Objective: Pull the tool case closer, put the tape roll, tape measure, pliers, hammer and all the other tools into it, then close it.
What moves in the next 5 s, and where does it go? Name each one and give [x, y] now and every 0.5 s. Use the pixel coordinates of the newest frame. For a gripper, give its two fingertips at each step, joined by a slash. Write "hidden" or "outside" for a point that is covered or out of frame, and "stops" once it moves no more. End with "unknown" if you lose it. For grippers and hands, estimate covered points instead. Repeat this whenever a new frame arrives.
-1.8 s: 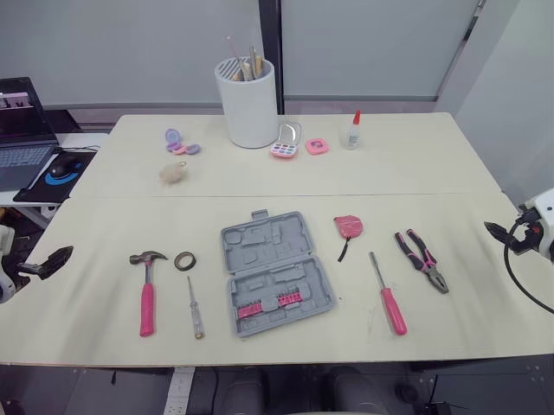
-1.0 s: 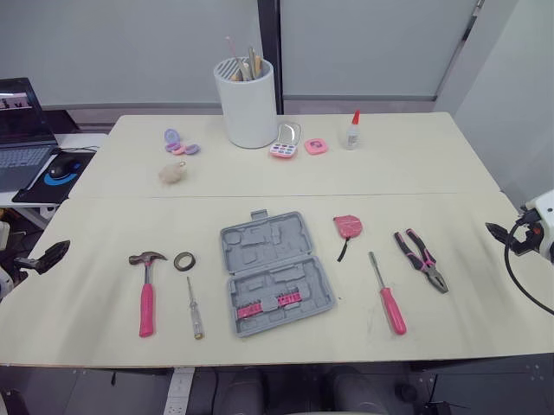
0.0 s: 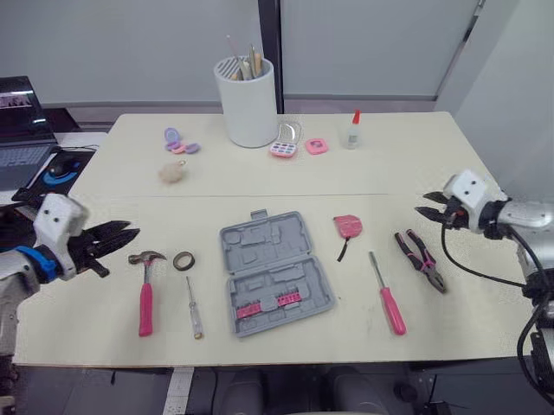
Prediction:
gray tool case: [276, 274] [278, 273] [279, 273] [280, 273] [291, 278] [298, 292] [297, 308] [296, 320] [294, 327] stops
left gripper: [131, 222]/[140, 230] [168, 239]/[175, 245] [206, 255]/[210, 259] [233, 267]/[235, 269] [248, 270]/[250, 272] [253, 280]/[256, 282] [252, 294]/[254, 297] [250, 306]/[253, 309] [248, 313]/[251, 316] [247, 315]/[250, 318] [237, 313]/[240, 316]
right gripper: [422, 195]/[415, 208] [386, 216]/[381, 226] [349, 237]/[347, 243] [324, 253]/[324, 257] [332, 263]/[332, 266] [341, 281]/[340, 284] [343, 298]/[341, 301] [343, 310]/[341, 312] [341, 317]/[340, 320] [341, 317]/[339, 320] [354, 310]/[352, 313]

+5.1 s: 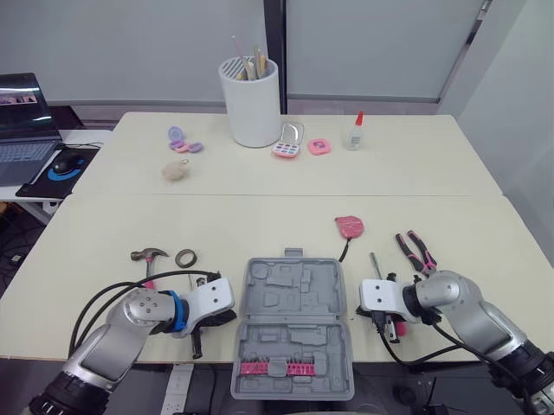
black tape roll: [185, 259] [185, 259] [185, 259] [185, 259] [185, 259] [185, 259] [185, 259] [186, 257] [187, 254] [190, 243] [234, 231]
left gripper: [235, 312]/[237, 316] [156, 262]/[173, 274] [79, 255]/[109, 265] [55, 269]/[91, 277] [66, 280]/[103, 289] [81, 269]/[118, 282] [135, 253]/[161, 266] [181, 251]/[194, 260] [190, 248]/[196, 255] [196, 239]/[200, 245] [240, 231]/[243, 236]
right gripper: [357, 308]/[356, 311] [405, 244]/[397, 261] [473, 229]/[453, 248] [461, 226]/[441, 250] [387, 209]/[375, 245] [325, 197]/[320, 244] [313, 199]/[306, 246] [315, 202]/[306, 246] [318, 198]/[308, 243] [322, 203]/[312, 246] [323, 233]/[314, 275]

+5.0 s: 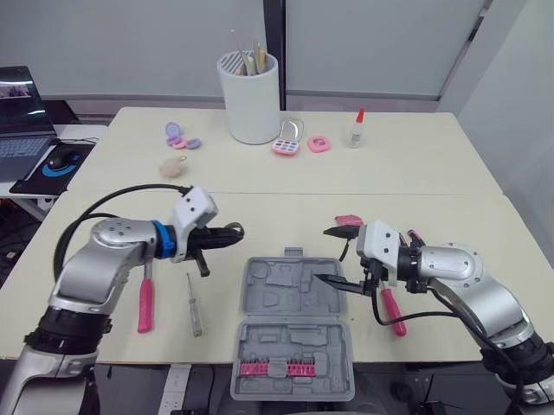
black tape roll: [234, 231] [259, 254] [258, 266] [259, 267] [260, 268] stops
left gripper: [240, 231]/[243, 236] [264, 254]/[267, 260] [263, 264]/[266, 271] [264, 265]/[267, 272] [265, 266]/[268, 273] [266, 267]/[269, 273] [265, 265]/[269, 275] [265, 262]/[271, 275] [262, 258]/[270, 273] [260, 257]/[265, 269] [265, 265]/[269, 271]

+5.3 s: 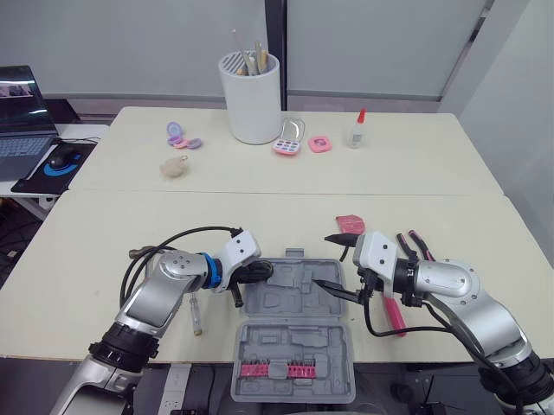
left gripper: [267, 269]/[271, 273] [269, 269]/[272, 274] [265, 272]/[269, 276] [264, 271]/[268, 278] [264, 267]/[269, 280] [264, 265]/[269, 277] [263, 264]/[271, 275] [254, 258]/[263, 268] [231, 243]/[241, 255] [145, 248]/[164, 262] [84, 260]/[112, 272]
right gripper: [324, 238]/[312, 279] [324, 238]/[312, 280] [324, 238]/[312, 280] [324, 238]/[312, 280] [324, 238]/[312, 280] [325, 239]/[313, 281] [326, 240]/[314, 281] [335, 237]/[323, 276] [355, 226]/[342, 262] [411, 228]/[398, 259] [453, 234]/[439, 261]

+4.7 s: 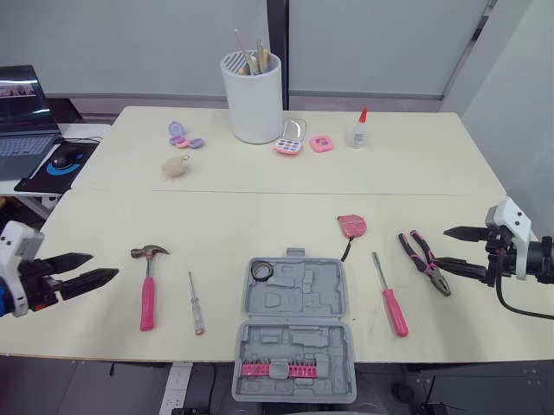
pink tape measure: [350, 227] [350, 227] [350, 227] [350, 227] [350, 227] [350, 227] [350, 227] [355, 246] [364, 278] [366, 301] [364, 311]
left gripper: [94, 256]/[119, 271] [78, 262]/[106, 273] [183, 221]/[208, 243] [258, 200]/[280, 230] [286, 209]/[306, 242] [297, 213]/[316, 246] [298, 212]/[317, 246] [302, 223]/[318, 261] [310, 242]/[321, 284] [312, 259]/[319, 305] [312, 270]/[317, 319]
right gripper: [443, 233]/[430, 260] [460, 234]/[444, 261] [412, 233]/[393, 256] [378, 234]/[358, 251] [365, 239]/[349, 248] [357, 238]/[343, 245] [353, 237]/[345, 241] [358, 259]/[355, 261] [369, 293]/[367, 296] [368, 317]/[367, 321] [365, 318]/[364, 330]

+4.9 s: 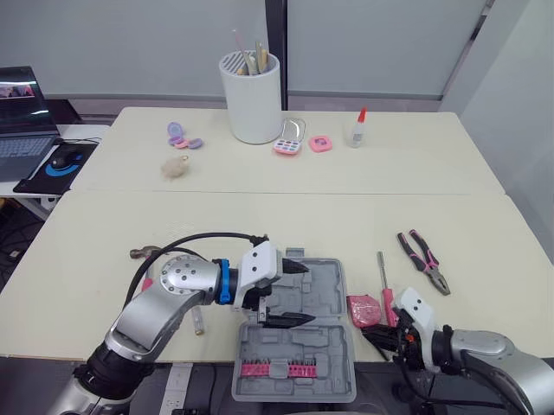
pink tape measure: [364, 311] [364, 311] [364, 311] [366, 310] [367, 308] [348, 290] [328, 275] stops
left gripper: [310, 270]/[316, 317] [319, 272]/[320, 325] [316, 277]/[317, 331] [316, 277]/[318, 330] [316, 277]/[318, 330] [297, 262]/[306, 310] [277, 250]/[290, 295] [274, 254]/[285, 300] [275, 253]/[286, 298] stops
right gripper: [363, 328]/[361, 332] [377, 278]/[378, 322] [364, 290]/[371, 331] [362, 291]/[369, 329] [361, 292]/[366, 326] [343, 274]/[345, 307] [325, 257]/[324, 291] [325, 260]/[324, 290] [326, 258]/[325, 283] [327, 256]/[326, 276] [326, 259]/[324, 275]

